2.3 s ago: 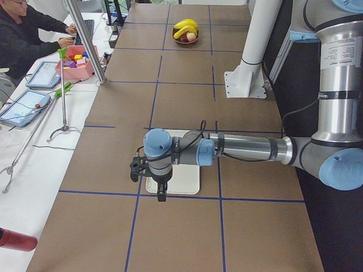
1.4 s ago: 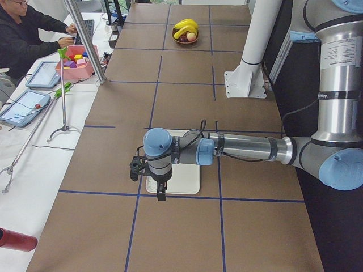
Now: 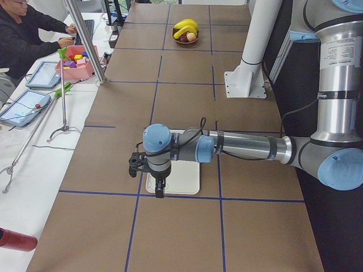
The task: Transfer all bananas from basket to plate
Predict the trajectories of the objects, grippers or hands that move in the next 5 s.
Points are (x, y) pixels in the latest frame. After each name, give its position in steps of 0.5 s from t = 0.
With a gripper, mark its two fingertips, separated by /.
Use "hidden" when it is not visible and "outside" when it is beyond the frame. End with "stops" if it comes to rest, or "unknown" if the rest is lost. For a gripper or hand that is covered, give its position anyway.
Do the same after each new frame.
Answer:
robot's left gripper: (162, 195)/(164, 174) (155, 183)/(159, 163) (155, 176)/(159, 157) (154, 171)/(157, 151) (154, 169)/(157, 150) (155, 167)/(157, 147) stops
robot's right gripper: outside outside outside (177, 2)/outside (177, 4)/(176, 1) (179, 14)/(180, 10) (184, 25)/(184, 21) (186, 27)/(187, 24) (188, 27)/(189, 23) stops

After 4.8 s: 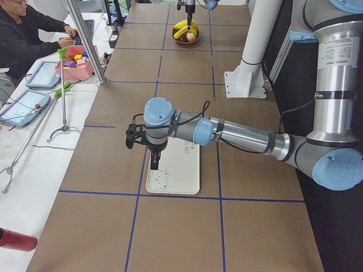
yellow banana: (185, 31) (185, 31) (185, 31) (184, 33) (182, 35) (182, 39) (187, 45) (192, 52) (195, 56) stops
robot's left gripper: (155, 167)/(157, 147) (156, 165)/(158, 145) (155, 164)/(158, 144) (154, 162)/(157, 142) (150, 143)/(151, 126) (161, 111)/(158, 95) (174, 77)/(167, 63) (179, 64)/(171, 51) (183, 65)/(175, 53) (185, 65)/(177, 53) (186, 64)/(179, 53)
robot's right gripper: (188, 29)/(189, 25) (188, 30)/(189, 26) (188, 29)/(188, 27) (188, 24)/(188, 23) (181, 28)/(181, 27) (184, 36)/(184, 36) (189, 45)/(189, 46) (195, 53)/(195, 54) stops

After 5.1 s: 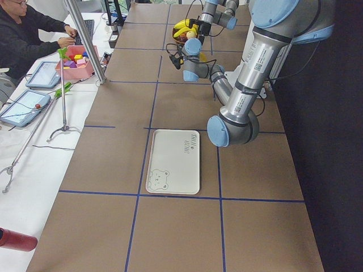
yellow banana: (195, 57) (191, 67) (187, 77) (183, 87) (183, 119) (181, 149) (174, 163) (169, 174) stops
robot's left gripper: (186, 63)/(179, 53) (184, 60)/(181, 56) (182, 64)/(179, 60) (175, 84)/(173, 80) (175, 125)/(174, 121) (173, 154)/(172, 149) (166, 169)/(164, 164) (162, 170)/(160, 162) (164, 163)/(161, 149) (160, 153)/(156, 138) (159, 146)/(154, 131)
robot's right gripper: (196, 53)/(195, 54) (196, 51)/(196, 53) (197, 47)/(196, 51) (191, 40)/(192, 41) (185, 37)/(186, 34) (183, 30)/(183, 26) (183, 24)/(183, 21) (182, 23)/(182, 21) (187, 21)/(186, 17) (191, 15)/(190, 10) (191, 18)/(191, 13)

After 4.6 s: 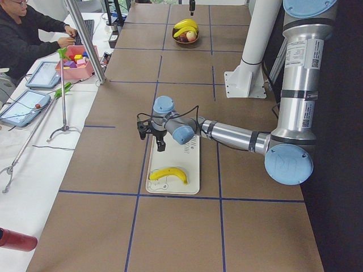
yellow banana: (187, 24) (187, 24) (187, 24) (187, 24) (187, 23) (187, 19) (187, 16) (186, 21) (183, 34) (183, 45) (194, 52)
robot's left gripper: (159, 150)/(155, 135) (159, 145)/(154, 131) (159, 145)/(154, 131) (159, 146)/(154, 131) (159, 145)/(154, 131) (159, 146)/(154, 132) (159, 146)/(154, 132) (159, 139)/(154, 125) (159, 107)/(152, 94) (170, 73)/(162, 60) (177, 61)/(169, 48)
robot's right gripper: (191, 15)/(190, 10) (191, 19)/(191, 14) (193, 23)/(193, 18) (192, 25)/(192, 19) (192, 26)/(192, 21) (191, 25)/(191, 23) (192, 20)/(192, 18) (186, 16)/(186, 15) (179, 36)/(179, 35) (189, 46)/(189, 46) (197, 52)/(196, 52)

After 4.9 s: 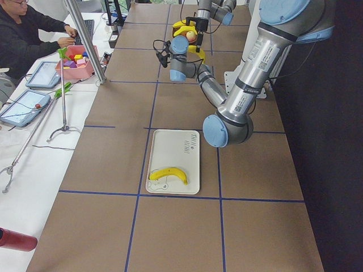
yellow banana: (193, 52) (195, 54) (195, 56) (192, 57) (189, 58) (185, 90) (180, 129) (177, 140) (174, 150) (171, 160) (171, 160)
robot's left gripper: (175, 62)/(168, 49) (184, 57)/(177, 44) (187, 56)/(182, 45) (186, 54)/(183, 49) (181, 59)/(179, 54) (171, 93)/(170, 88) (171, 133)/(170, 128) (165, 152)/(164, 147) (163, 157)/(163, 150) (160, 155)/(160, 140) (159, 145)/(158, 131)
robot's right gripper: (197, 52)/(196, 52) (198, 52)/(198, 53) (198, 52)/(197, 53) (198, 50)/(198, 52) (198, 43)/(198, 45) (189, 31)/(190, 31) (187, 25)/(186, 23) (187, 21)/(185, 18) (186, 19)/(185, 15) (189, 17)/(187, 13) (190, 15)/(187, 10)

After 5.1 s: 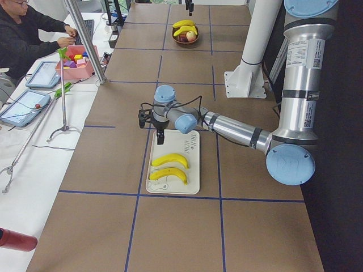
yellow banana: (184, 24) (184, 24) (184, 24) (183, 23) (183, 22) (183, 19) (179, 14) (182, 24) (186, 37) (191, 50) (193, 53)
robot's left gripper: (159, 144)/(158, 130) (158, 141)/(158, 126) (159, 141)/(158, 126) (158, 141)/(157, 126) (158, 141)/(157, 127) (158, 141)/(157, 127) (157, 139)/(157, 125) (156, 125)/(153, 111) (163, 96)/(158, 82) (175, 69)/(169, 55) (181, 59)/(176, 46)
robot's right gripper: (190, 15)/(187, 10) (189, 20)/(186, 14) (190, 23)/(187, 17) (190, 23)/(187, 18) (189, 23)/(187, 20) (188, 19)/(187, 17) (186, 13)/(185, 12) (179, 21)/(179, 20) (186, 42)/(186, 42) (195, 50)/(194, 51) (197, 53)/(196, 54)

